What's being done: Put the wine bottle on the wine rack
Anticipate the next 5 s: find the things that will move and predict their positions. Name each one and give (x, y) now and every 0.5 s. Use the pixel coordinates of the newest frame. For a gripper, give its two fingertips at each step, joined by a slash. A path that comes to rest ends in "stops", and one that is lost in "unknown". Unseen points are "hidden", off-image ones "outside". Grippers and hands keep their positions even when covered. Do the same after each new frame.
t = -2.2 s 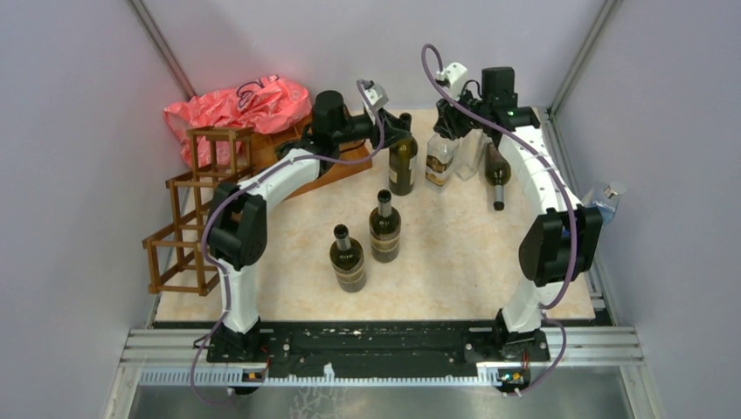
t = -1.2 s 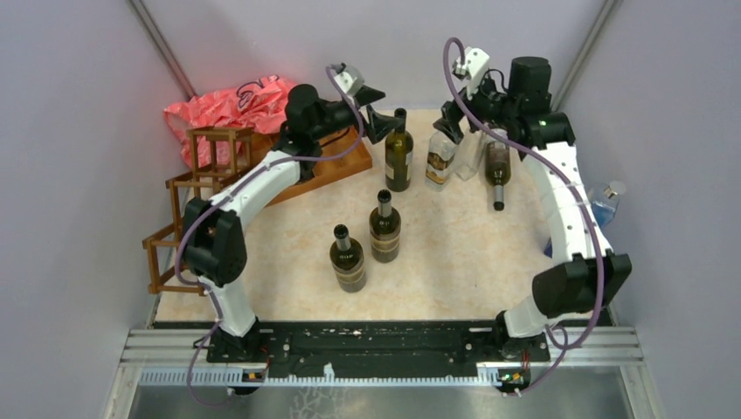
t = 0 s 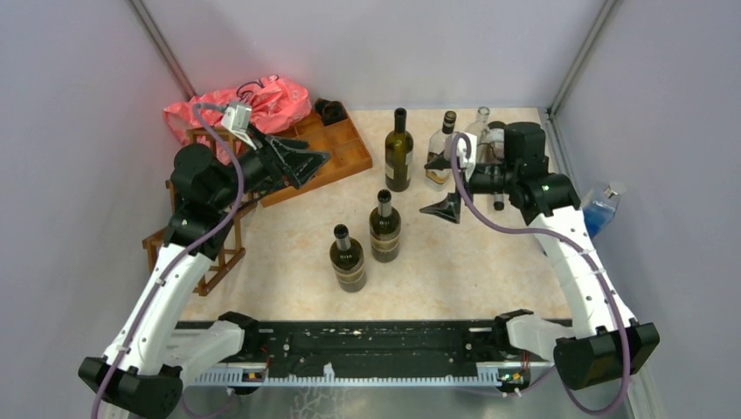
wine bottle with brown and gold label: (384, 230) (384, 230) (384, 230) (384, 230) (427, 198) (434, 195) stops
robot's left gripper: (307, 142)/(327, 152) (298, 148)/(319, 157) (296, 150)/(318, 158) (296, 156)/(317, 164) (298, 155)/(320, 163) (299, 153)/(320, 161) (295, 144)/(316, 154) (296, 143)/(318, 152) (295, 143)/(318, 153) (295, 142)/(318, 153) (279, 148)/(306, 159)
robot's right gripper: (419, 209)/(423, 168) (414, 223)/(415, 183) (391, 226)/(391, 191) (375, 208)/(376, 199) (420, 171)/(424, 163) (426, 168)/(440, 147) (430, 146)/(449, 110) (410, 186)/(415, 142) (390, 231)/(383, 187) (366, 250)/(358, 209) (333, 250)/(331, 230)

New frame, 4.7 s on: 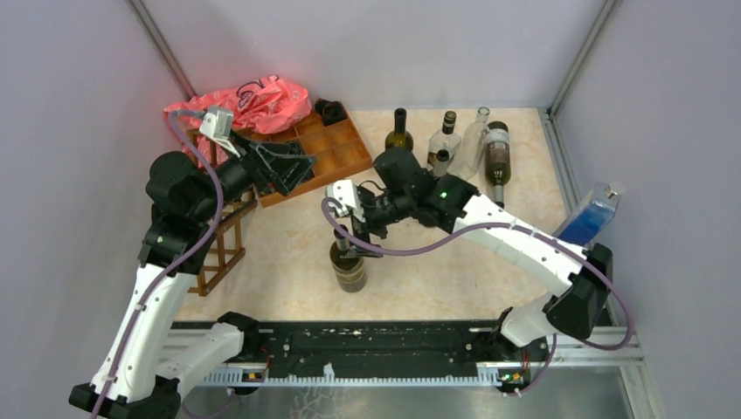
wine bottle with brown and gold label: (348, 262) (347, 259) (362, 243) (372, 225) (375, 215) (372, 219) (365, 235) (364, 240) stops
robot's left gripper: (289, 145)/(313, 156) (279, 149)/(306, 161) (316, 186)/(332, 208) (359, 211)/(365, 240) (379, 222)/(384, 246) (368, 224)/(371, 250) (354, 237)/(353, 264) (354, 238)/(350, 266) (352, 237)/(348, 265) (351, 233)/(348, 265) (335, 216)/(340, 256)
robot's right gripper: (345, 255)/(340, 218) (332, 245)/(331, 235) (361, 200)/(364, 193) (376, 169)/(381, 164) (383, 160)/(387, 156) (397, 207)/(406, 178) (406, 227)/(410, 196) (397, 249)/(401, 228) (402, 256)/(404, 241) (402, 252)/(404, 245) (403, 258)/(404, 251)

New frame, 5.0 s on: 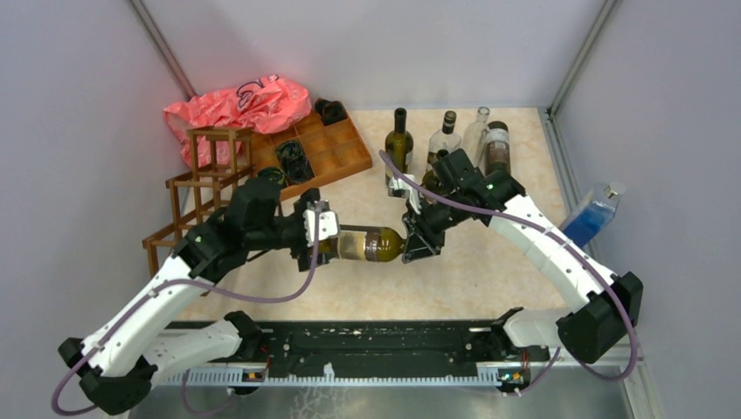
wine bottle with brown and gold label: (364, 243) (352, 233) (341, 227) (326, 229) (311, 231) (296, 234) (284, 243) (278, 247) (273, 248) (258, 247) (244, 244)
robot's left gripper: (332, 214)/(339, 255) (318, 124)/(350, 153) (304, 96)/(342, 116) (299, 96)/(337, 115) (294, 100)/(334, 116) (288, 99)/(329, 116) (275, 89)/(319, 107) stops
robot's right gripper: (403, 258)/(404, 251) (396, 252)/(397, 245) (381, 250)/(383, 243) (360, 255)/(363, 248) (341, 254)/(344, 247) (332, 259)/(335, 252) (321, 271)/(324, 264) (309, 269)/(312, 262) (309, 273)/(312, 267) (294, 267)/(298, 261) (279, 261)/(282, 256)

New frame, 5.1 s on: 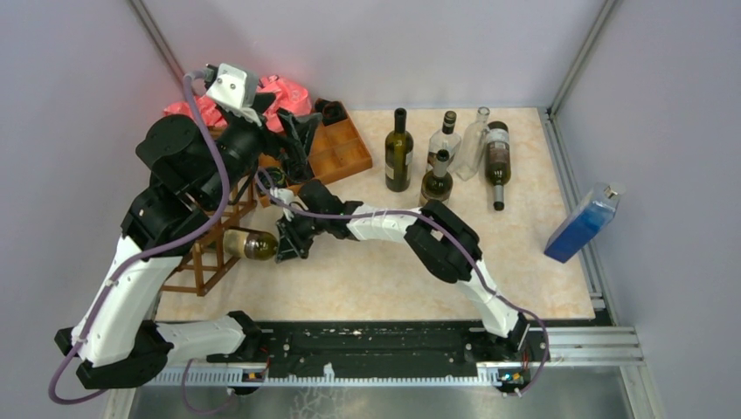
wine bottle with brown and gold label: (241, 243) (230, 243) (225, 243) (220, 243) stops
robot's left gripper: (276, 95)/(320, 113) (281, 95)/(324, 113) (285, 96)/(327, 114) (288, 97)/(330, 116) (285, 103)/(325, 120) (282, 74)/(316, 80) outside outside/(321, 2) (291, 72)/(325, 88) (304, 169)/(332, 185) (304, 174)/(327, 194)
robot's right gripper: (276, 260)/(279, 256) (263, 261)/(267, 257) (258, 261)/(262, 257) (250, 260)/(254, 257) (247, 255)/(258, 241) (286, 226)/(286, 202) (340, 237)/(335, 202) (354, 218)/(354, 182) (395, 181)/(406, 141) (426, 147)/(446, 110) (445, 156)/(468, 122)

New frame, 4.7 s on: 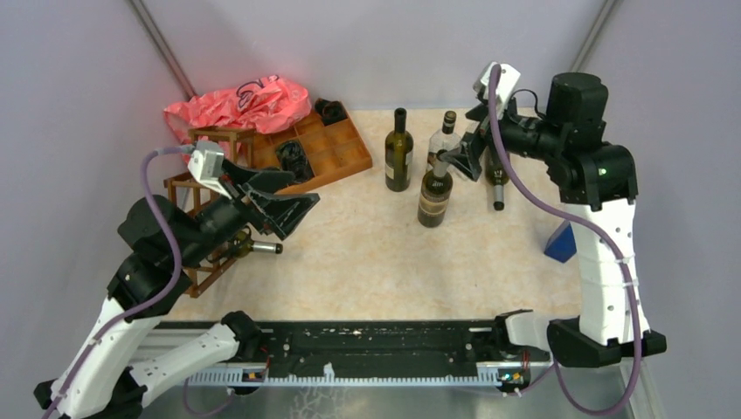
wine bottle with brown and gold label: (434, 194) (434, 194) (434, 194) (431, 199) (413, 223) (389, 249) stops
robot's left gripper: (296, 174)/(319, 194) (311, 176)/(333, 195) (323, 185)/(344, 205) (342, 200)/(360, 222) (361, 218)/(375, 242) (358, 228)/(372, 253) (364, 234)/(380, 257) (375, 236)/(393, 260) (376, 240)/(390, 269) (373, 254)/(385, 283) (377, 256)/(387, 281)
robot's right gripper: (441, 154)/(465, 116) (443, 152)/(465, 123) (426, 166)/(446, 145) (432, 170)/(438, 164) (429, 192)/(434, 188) (419, 212)/(422, 211) stops

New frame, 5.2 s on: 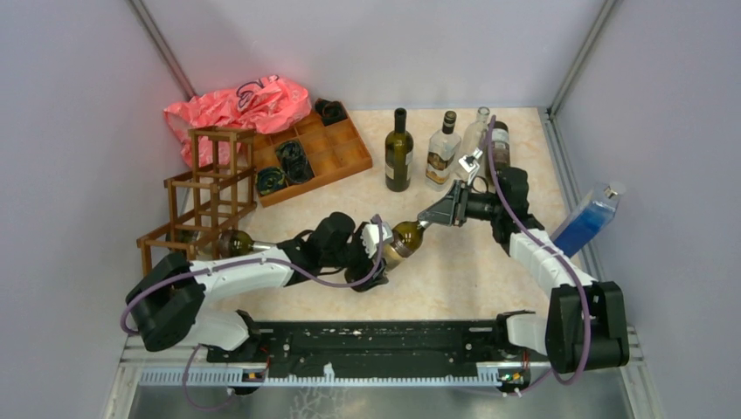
wine bottle with brown and gold label: (388, 251) (386, 253) (384, 255) (382, 258) (381, 257) (383, 253) (384, 249) (385, 245) (383, 240) (380, 229) (349, 211)
robot's left gripper: (378, 255)/(388, 280) (375, 253)/(385, 279) (370, 252)/(376, 279) (365, 248)/(364, 278) (365, 246)/(363, 275) (364, 246)/(362, 275) (360, 233)/(366, 270) (349, 222)/(365, 256) (323, 200)/(345, 232) (318, 167)/(346, 199) (297, 149)/(329, 171)
robot's right gripper: (418, 215)/(420, 214) (418, 216)/(420, 215) (418, 221)/(426, 216) (423, 251)/(429, 231) (420, 270)/(421, 257) (419, 270)/(420, 263) (422, 272)/(423, 266) (424, 268)/(426, 262) (425, 270)/(426, 263) (422, 246)/(423, 239) (388, 230)/(389, 223)

